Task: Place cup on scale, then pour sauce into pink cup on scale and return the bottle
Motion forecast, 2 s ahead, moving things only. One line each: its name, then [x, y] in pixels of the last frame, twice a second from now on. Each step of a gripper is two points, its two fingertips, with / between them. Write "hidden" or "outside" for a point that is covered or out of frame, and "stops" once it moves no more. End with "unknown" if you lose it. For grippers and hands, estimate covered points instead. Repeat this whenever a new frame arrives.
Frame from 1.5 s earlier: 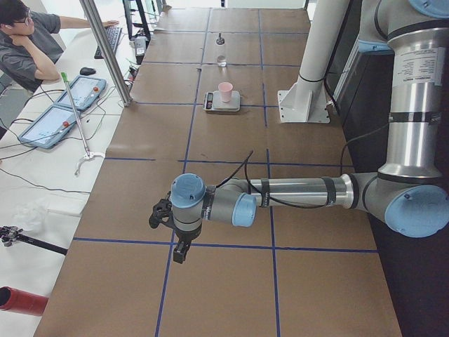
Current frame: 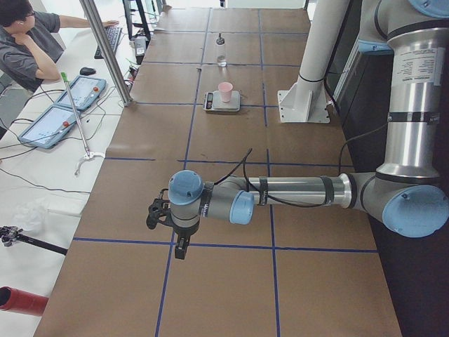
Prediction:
robot's left gripper: [183, 253]/[190, 228] [179, 244]/[187, 219] [179, 238]/[188, 214] stops

